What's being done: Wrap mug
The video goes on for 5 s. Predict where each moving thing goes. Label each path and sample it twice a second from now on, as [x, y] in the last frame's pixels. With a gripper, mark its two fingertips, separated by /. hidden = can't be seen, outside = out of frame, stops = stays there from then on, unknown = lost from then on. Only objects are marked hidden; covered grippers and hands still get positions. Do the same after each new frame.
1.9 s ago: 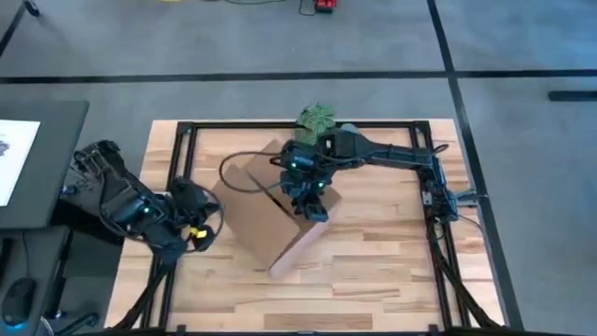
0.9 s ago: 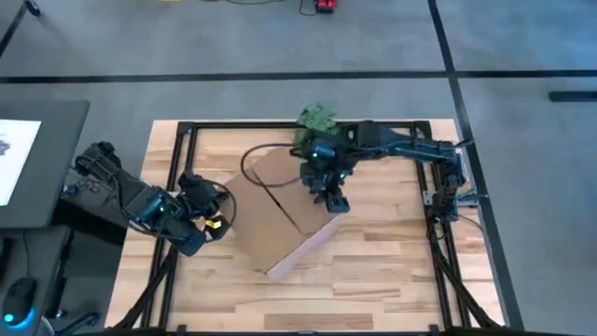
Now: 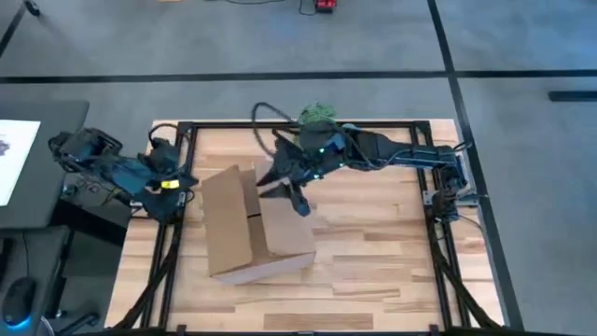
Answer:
brown cardboard box: [259, 222] [261, 222] [265, 213] [272, 197] [280, 195] [277, 196] [271, 197] [265, 199] [268, 196] [272, 193] [274, 191]
left gripper: [199, 183]/[198, 179] [209, 206]/[208, 203] [211, 183]/[210, 179] [223, 207]/[222, 203] [231, 217]/[230, 214] [229, 219]/[228, 215] [224, 218]/[223, 214] [219, 218]/[218, 214] [221, 209]/[220, 205] [220, 200]/[219, 196] [211, 188]/[210, 184]
right gripper: [258, 196]/[256, 185] [238, 213]/[235, 203] [248, 201]/[246, 191] [254, 178]/[253, 168] [265, 181]/[264, 170] [262, 182]/[260, 174] [254, 183]/[252, 177] [247, 185]/[245, 180] [250, 182]/[248, 179] [254, 179]/[252, 176] [257, 176]/[257, 173]

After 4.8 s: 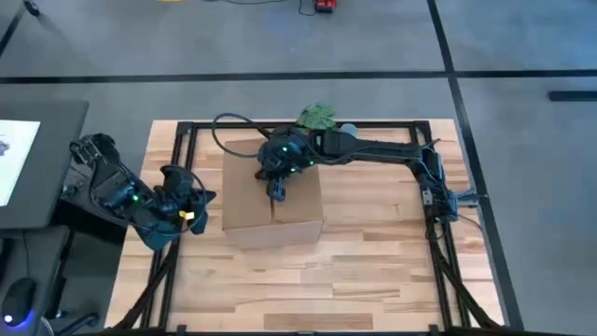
brown cardboard box: [273, 192] [275, 190] [277, 188] [276, 186] [274, 183] [274, 183] [274, 183] [274, 183] [277, 182] stops
left gripper: [216, 196]/[215, 192] [202, 176]/[201, 173] [188, 156]/[188, 153] [182, 164]/[181, 160] [187, 175]/[186, 172] [199, 188]/[198, 185] [216, 195]/[216, 192] [221, 195]/[221, 192] [226, 197]/[225, 195] [229, 199]/[229, 196] [230, 200]/[230, 196]
right gripper: [256, 178]/[255, 175] [260, 174]/[259, 170] [265, 169]/[264, 165] [264, 166]/[263, 163] [262, 162]/[261, 158] [262, 160]/[261, 156] [261, 159]/[260, 155] [261, 158]/[260, 155] [261, 157]/[260, 154] [260, 156]/[260, 153] [268, 149]/[267, 146]

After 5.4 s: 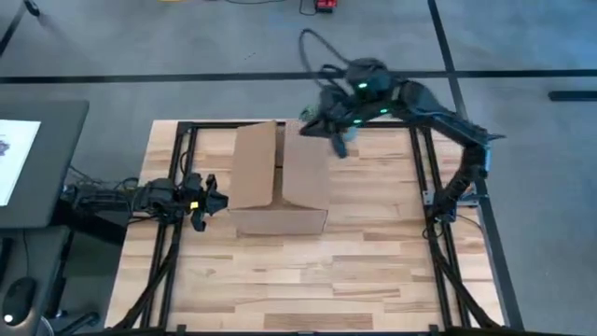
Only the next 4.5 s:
right gripper: [299, 134]/[299, 131] [356, 162]/[356, 160] [366, 165]/[366, 162] [375, 167]/[375, 164] [380, 171]/[380, 168] [373, 177]/[374, 175] stops

